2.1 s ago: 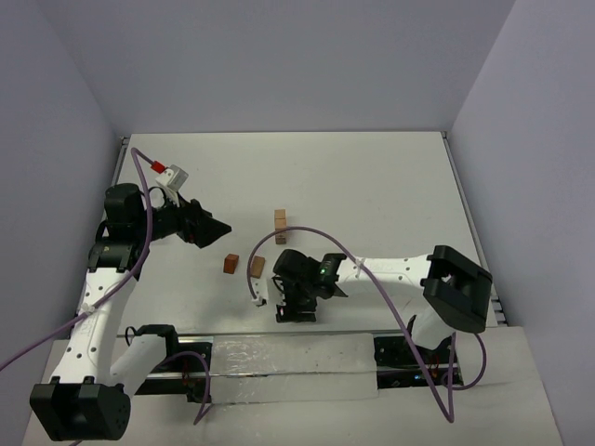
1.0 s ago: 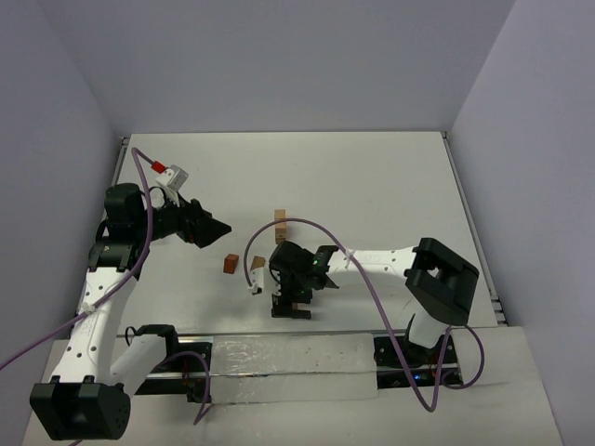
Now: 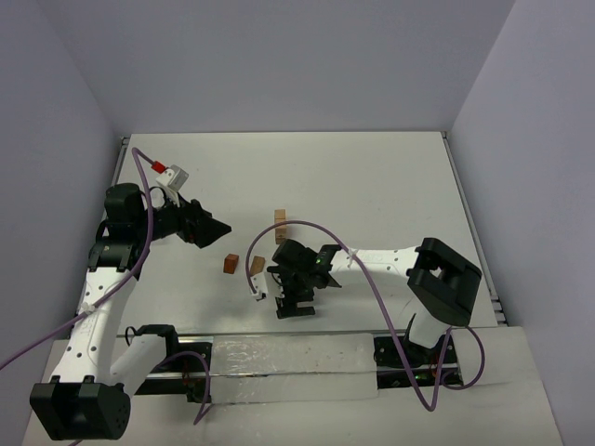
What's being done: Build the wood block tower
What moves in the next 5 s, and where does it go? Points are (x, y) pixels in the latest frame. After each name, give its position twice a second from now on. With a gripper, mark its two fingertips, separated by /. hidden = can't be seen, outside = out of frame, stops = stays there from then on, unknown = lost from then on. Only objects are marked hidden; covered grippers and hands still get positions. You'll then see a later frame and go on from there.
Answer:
robot's left gripper: (212, 214)/(230, 226) (212, 214)/(230, 226) (212, 214)/(230, 226) (212, 214)/(230, 226) (213, 214)/(231, 226) (213, 214)/(231, 226) (213, 214)/(230, 226) (208, 205)/(227, 218) (201, 194)/(219, 202) stops
robot's right gripper: (295, 314)/(288, 285) (294, 313)/(288, 286) (294, 315)/(288, 284) (291, 315)/(287, 283) (289, 314)/(286, 284) (290, 312)/(288, 288) (288, 308)/(287, 285) (284, 263)/(285, 239) (288, 229)/(290, 207) (283, 224)/(283, 204) (281, 223)/(281, 203)

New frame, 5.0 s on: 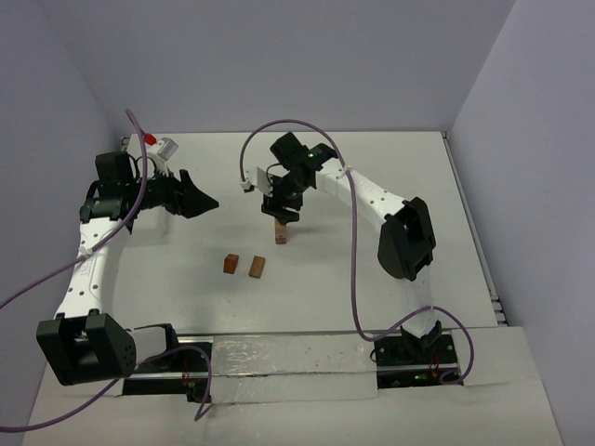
robot's left gripper: (202, 195)/(218, 202) (201, 194)/(218, 201) (201, 194)/(217, 200) (201, 194)/(217, 201) (201, 195)/(217, 201) (201, 195)/(217, 201) (194, 191)/(212, 197) (183, 188)/(204, 194) stops
robot's right gripper: (281, 223)/(281, 203) (281, 224)/(281, 204) (281, 225)/(281, 205) (280, 225)/(280, 205) (280, 226)/(279, 206) (279, 230)/(278, 203) (266, 223)/(267, 192) (244, 257)/(248, 224) (247, 274)/(255, 245) (252, 281)/(260, 253) (256, 282)/(264, 256)

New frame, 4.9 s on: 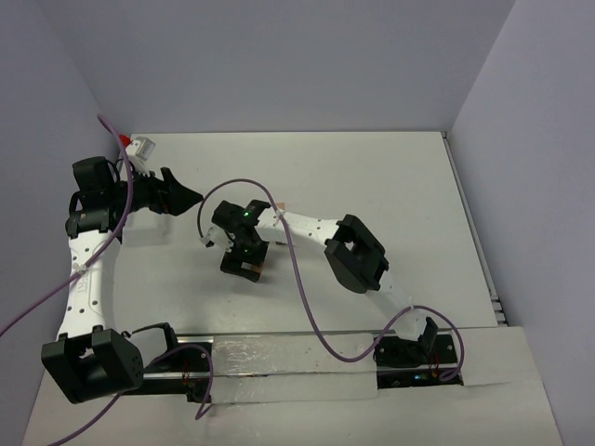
robot's left gripper: (182, 189)/(202, 195) (182, 189)/(202, 195) (176, 189)/(195, 193) (173, 191)/(190, 193) stops
robot's right gripper: (255, 281)/(262, 254) (256, 280)/(262, 258) (257, 279)/(261, 259) (272, 260)/(271, 238) (289, 219)/(287, 198) (285, 217)/(282, 196) (283, 217)/(280, 197) (282, 218)/(281, 198) stops

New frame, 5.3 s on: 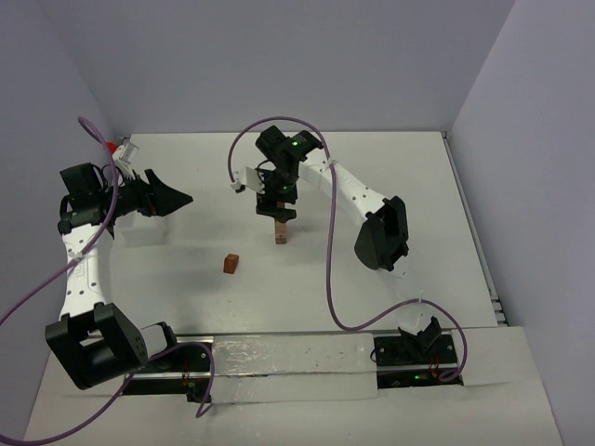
reddish-brown wood block: (231, 264) (231, 264) (231, 264) (231, 264) (231, 264) (231, 264) (231, 264) (231, 263) (231, 261) (227, 214) (242, 206)
robot's left gripper: (176, 195)/(191, 197) (176, 195)/(191, 197) (167, 188)/(186, 189) (181, 214)/(206, 221) (216, 236)/(242, 246) (227, 246)/(244, 251) (224, 255)/(241, 260) (225, 260)/(241, 264) (229, 259)/(237, 261) (223, 210)/(232, 210) (237, 202)/(246, 201)
robot's right gripper: (281, 223)/(279, 198) (278, 224)/(276, 196) (267, 214)/(267, 180) (294, 214)/(318, 190) (349, 189)/(383, 181) (360, 195)/(394, 190) stops

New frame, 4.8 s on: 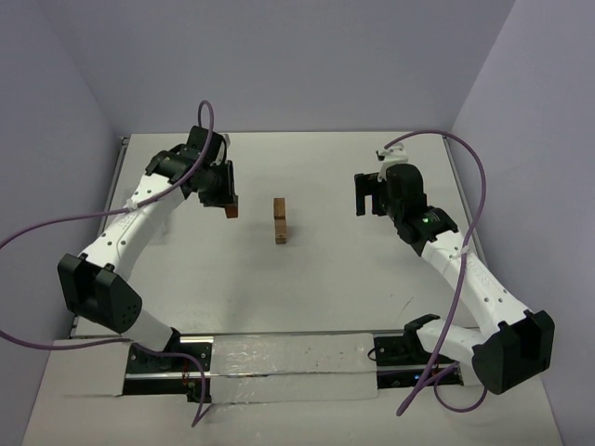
reddish-brown wood block: (232, 207) (255, 205) (263, 205) (272, 205) (279, 205) stops
robot's left gripper: (227, 205)/(236, 204) (250, 203)/(260, 203) (271, 199)/(280, 200) (273, 201)/(282, 202) (275, 203)/(284, 204) (274, 203)/(283, 203) (274, 203)/(283, 203) (275, 203)/(284, 203) (273, 203)/(286, 203) (263, 198)/(294, 199) (206, 179)/(236, 178)

